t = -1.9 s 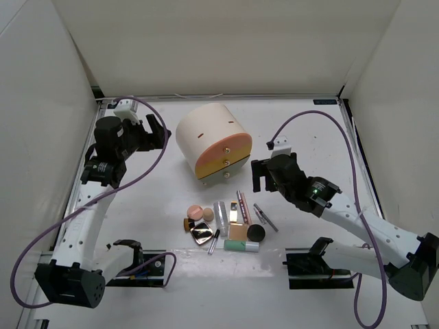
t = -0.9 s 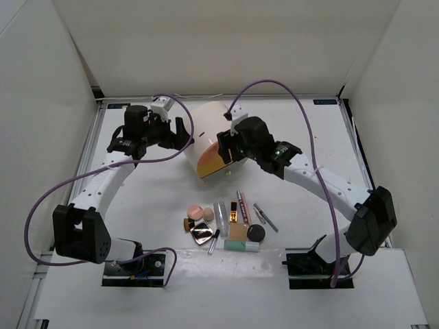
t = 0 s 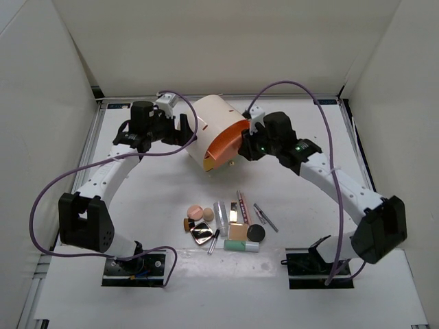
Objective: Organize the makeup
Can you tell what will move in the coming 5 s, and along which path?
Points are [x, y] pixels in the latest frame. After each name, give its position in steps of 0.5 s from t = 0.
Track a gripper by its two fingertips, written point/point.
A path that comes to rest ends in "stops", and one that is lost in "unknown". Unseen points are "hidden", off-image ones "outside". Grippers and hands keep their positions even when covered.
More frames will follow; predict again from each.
salmon pink drawer: [227, 139] [238, 146] [240, 146] stops
beige makeup sponge: [208, 214] [208, 214] [208, 214] [208, 214] [208, 214] hidden hidden [207, 204] [214, 164] hidden [241, 156]
robot's left gripper: [179, 132]/[196, 137] [179, 133]/[198, 137] [168, 141]/[189, 143] [168, 175]/[189, 174] [171, 182]/[193, 181] [200, 209]/[219, 215] [201, 213]/[212, 217] [207, 212]/[207, 212] [214, 157]/[215, 157] [231, 148]/[240, 153] [214, 140]/[238, 150]
robot's right gripper: [239, 151]/[243, 149] [249, 162]/[256, 158] [253, 181]/[273, 171] [265, 209]/[278, 207] [260, 213]/[272, 210] [260, 212]/[273, 210] [261, 209]/[275, 207] [265, 209]/[278, 207] [265, 207]/[280, 206] [266, 206]/[283, 204] [265, 204]/[282, 202]

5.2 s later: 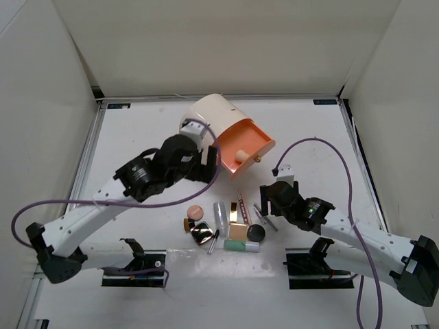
round pink powder puff: [195, 212] [195, 212] [195, 212] [197, 200] [212, 153] [241, 139] [250, 138] stops
robot's left gripper: [191, 161]/[216, 169] [177, 209]/[196, 210] [185, 208]/[194, 208] [193, 205]/[193, 205] [212, 141]/[212, 141] [231, 133]/[242, 136] [214, 136]/[239, 143] [156, 189]/[181, 184] [148, 197]/[172, 190] stops
robot's right gripper: [263, 204]/[283, 201] [260, 204]/[284, 199] [262, 202]/[286, 199] [266, 200]/[290, 198] [269, 196]/[294, 196] [270, 197]/[295, 197] [252, 211]/[275, 201] [213, 220]/[230, 207] [204, 213]/[219, 206] [210, 214]/[225, 207] [216, 219]/[225, 214]

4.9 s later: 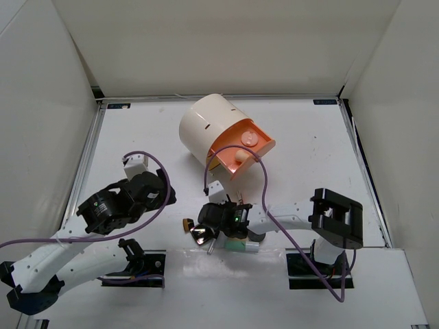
clear plastic bottle: hidden hidden [217, 160] [242, 136] [244, 143] [241, 148] stops
robot's left gripper: [149, 197]/[174, 191] [149, 196]/[174, 190] [148, 194]/[173, 188] [151, 194]/[176, 189] [158, 200]/[183, 195] [161, 207]/[186, 202] [165, 217]/[189, 211] [173, 213]/[196, 214] [179, 217]/[202, 216] [175, 227]/[195, 224] [177, 229]/[189, 227]
robot's right gripper: [215, 219]/[225, 214] [215, 218]/[224, 213] [208, 178]/[215, 168] [242, 138]/[243, 127] [245, 148]/[243, 138] [238, 153]/[234, 136] [242, 133]/[246, 104] [268, 113]/[295, 101] [275, 126]/[303, 118] [274, 134]/[301, 128] [274, 138]/[301, 132]

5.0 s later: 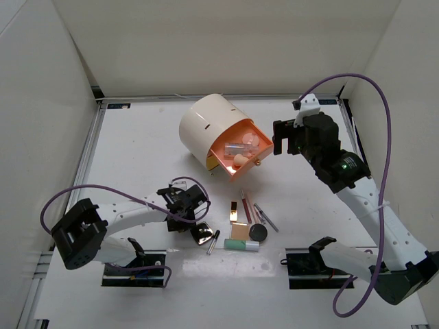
salmon pink drawer: [243, 149] [243, 149] [243, 149] [243, 149] [243, 149] [243, 149] [243, 149] [243, 149] [239, 146] [228, 139] [219, 128]
beige makeup sponge: [240, 160] [240, 160] [240, 160] [240, 160] [240, 160] [240, 160] [240, 160] [240, 160] [237, 157] [225, 145] hidden
round pink powder puff: [251, 140] [251, 140] [251, 140] [251, 140] [251, 140] [252, 140] [252, 141] [252, 141] [249, 138] [240, 129] hidden
clear plastic bottle: [241, 149] [241, 149] [241, 149] [241, 149] [241, 149] [241, 149] [241, 149] [241, 149] [239, 146] [230, 136] hidden
robot's left gripper: [178, 228]/[190, 226] [181, 219]/[192, 217] [219, 140]/[231, 141] [241, 130]/[255, 133] [236, 128]/[261, 133] [205, 92]/[230, 97] [188, 91]/[207, 99] [193, 98]/[209, 106] [194, 97]/[210, 106] [196, 97]/[211, 106] [199, 97]/[213, 106]
robot's right gripper: [274, 137]/[301, 132] [275, 138]/[302, 133] [290, 137]/[318, 135] [293, 137]/[322, 136] [292, 137]/[322, 136] [271, 158]/[295, 149] [264, 190]/[282, 179] [252, 185]/[267, 175] [245, 171]/[259, 164] [238, 152]/[243, 150] [222, 139]/[234, 133]

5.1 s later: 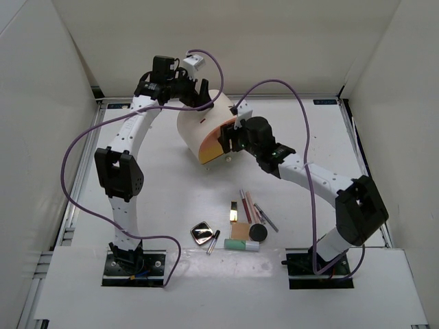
yellow drawer: [218, 139] [218, 139] [218, 139] [219, 139] [231, 148] [235, 151] stops
robot's left gripper: [199, 96]/[213, 106] [198, 95]/[213, 104] [196, 93]/[212, 102] [194, 92]/[210, 100] [192, 91]/[210, 98] [190, 90]/[208, 97] [152, 124]/[176, 120] [177, 220]/[200, 214] [194, 233]/[216, 224] [190, 238]/[211, 227] [186, 233]/[203, 224]
robot's right gripper: [219, 139]/[234, 132] [222, 151]/[239, 143] [221, 149]/[231, 144] [226, 144]/[229, 142] [245, 164]/[249, 162] [241, 175]/[259, 163] [262, 172]/[286, 169] [285, 177]/[310, 182] [289, 178]/[313, 185] stops

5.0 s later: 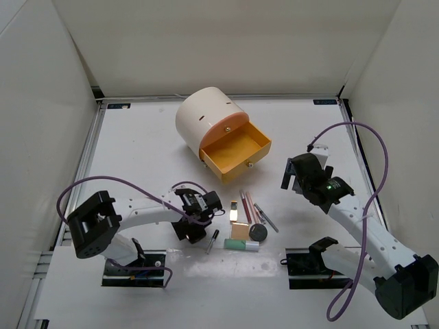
shiny black square compact: [195, 232] hidden hidden [235, 158] stops
green and silver tube: [241, 245] [241, 245] [241, 245] [241, 245] [241, 245] [241, 246] [239, 248] hidden hidden hidden [232, 146]
robot's left gripper: [186, 235]/[203, 226] [216, 155]/[236, 149] [217, 152]/[236, 149] [219, 149]/[244, 146] [195, 165]/[222, 164] [172, 190]/[198, 185] [170, 191]/[196, 186] [168, 186]/[194, 180] [170, 185]/[196, 179] [170, 184]/[195, 179] [182, 190]/[207, 190]
robot's right gripper: [289, 181]/[314, 186] [289, 179]/[314, 184] [288, 182]/[313, 186] [265, 195]/[286, 187] [239, 233]/[249, 215] [233, 250]/[236, 237] [228, 245]/[231, 238] [226, 189]/[229, 182] [234, 148]/[236, 141] [228, 152]/[228, 144] [231, 149]/[241, 125]

